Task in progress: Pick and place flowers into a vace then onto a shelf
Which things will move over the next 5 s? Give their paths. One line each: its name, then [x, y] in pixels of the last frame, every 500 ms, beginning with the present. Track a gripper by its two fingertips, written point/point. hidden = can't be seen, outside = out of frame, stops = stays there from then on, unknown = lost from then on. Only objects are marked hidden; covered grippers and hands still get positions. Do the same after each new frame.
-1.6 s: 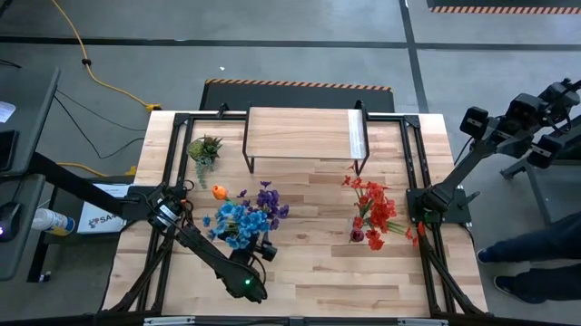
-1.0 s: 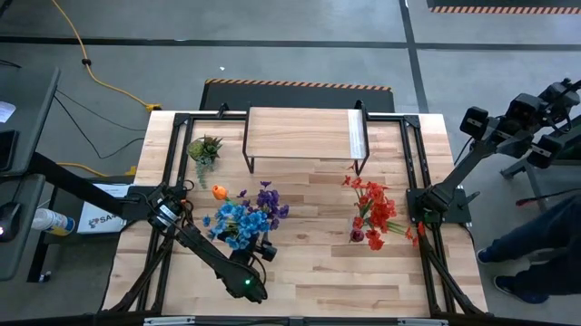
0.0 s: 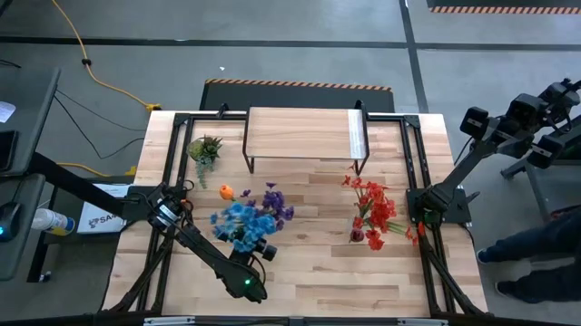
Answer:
glass vase with blue, purple and orange flowers: [251, 219] [248, 216] [245, 214] [250, 202] [259, 174] [266, 133] [265, 100] [264, 89] [264, 91] [263, 98] [260, 100]
robot's left gripper: [249, 219]/[262, 224] [251, 219]/[263, 224] [253, 217]/[265, 222] [257, 207]/[269, 214] [270, 178]/[283, 187] [270, 140]/[284, 147] [265, 112]/[280, 116] [260, 102]/[275, 104] [262, 108]/[276, 110] [261, 117]/[275, 118] [259, 119]/[272, 119]

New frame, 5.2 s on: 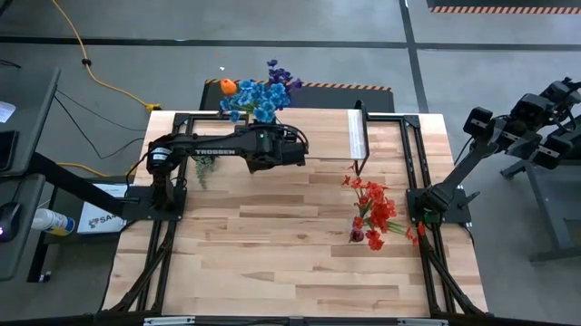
robot's left gripper: [259, 119]/[272, 120] [258, 122]/[274, 123] [258, 121]/[274, 122] [257, 121]/[274, 122] [257, 120]/[274, 120] [257, 119]/[274, 119] [257, 118]/[274, 118] [255, 118]/[279, 119] [261, 128]/[284, 132] [265, 141]/[289, 150] [270, 173]/[293, 190]
robot's right gripper: [502, 152]/[488, 146] [503, 152]/[489, 146] [503, 152]/[489, 146] [503, 152]/[489, 146] [503, 152]/[489, 146] [503, 152]/[489, 146] [503, 152]/[489, 146] [502, 152]/[489, 146] [502, 152]/[489, 146] [504, 153]/[489, 148] [486, 175]/[473, 171]

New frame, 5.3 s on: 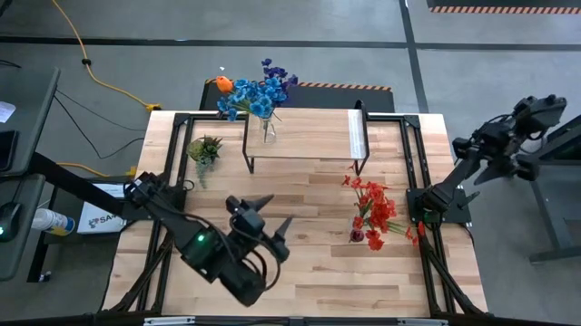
robot's left gripper: [273, 193]/[295, 213] [283, 206]/[303, 228] [279, 218]/[298, 243] [270, 235]/[287, 264] stops
robot's right gripper: [474, 184]/[463, 180] [448, 201]/[443, 196] [424, 230]/[421, 225] [399, 229]/[397, 223] [388, 226]/[387, 220] [384, 223]/[383, 217] [377, 225]/[377, 219] [377, 226]/[376, 217] [375, 225]/[373, 212] [374, 225]/[371, 211] [368, 229]/[366, 214]

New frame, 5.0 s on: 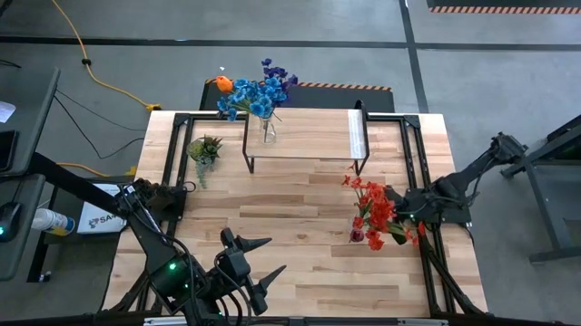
glass vase with red flowers: [375, 214] [374, 214] [373, 211] [372, 209] [372, 209] [371, 208] [369, 207] [369, 205] [369, 203] [369, 200] [373, 190]
robot's right gripper: [368, 229]/[366, 214] [362, 229]/[361, 214] [358, 223]/[359, 208] [357, 221]/[359, 206] [356, 220]/[358, 205] [355, 220]/[357, 205] [351, 221]/[353, 206] [349, 218]/[352, 204] [350, 213]/[352, 205] [346, 213]/[348, 203] [349, 201]/[352, 190]

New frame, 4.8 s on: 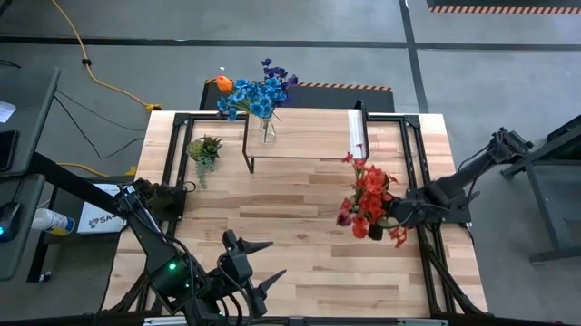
glass vase with red flowers: [369, 198] [379, 178] [378, 154] [378, 129] [370, 103] [363, 95] [360, 96] [356, 98] [353, 101] [350, 103] [343, 105]
robot's left gripper: [272, 242]/[286, 271] [274, 250]/[285, 281] [274, 250]/[285, 281] [275, 252]/[285, 283] [275, 258]/[284, 289] stops
robot's right gripper: [347, 209]/[349, 199] [356, 179]/[359, 168] [373, 142]/[379, 131] [364, 130]/[370, 119] [342, 113]/[347, 103] [337, 108]/[342, 99] [338, 113]/[342, 104] [338, 119]/[341, 110] [337, 121]/[340, 113] [337, 122]/[340, 114] [333, 126]/[336, 119]

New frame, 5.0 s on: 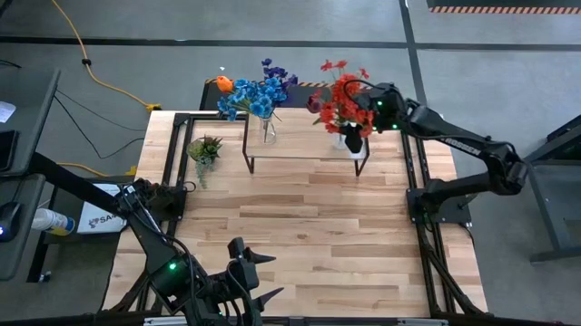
glass vase with red flowers: [343, 105] [340, 104] [346, 103] [346, 103] [347, 102] [347, 102] [347, 102] [347, 102] [349, 102] [351, 101] [360, 104]
robot's right gripper: [333, 126]/[336, 119] [330, 124]/[333, 117] [333, 126]/[337, 117] [334, 129]/[338, 119] [336, 127]/[340, 117] [336, 127]/[341, 116] [336, 127]/[340, 116] [335, 129]/[340, 116] [337, 126]/[343, 112] [347, 127]/[353, 112] [361, 125]/[369, 110]

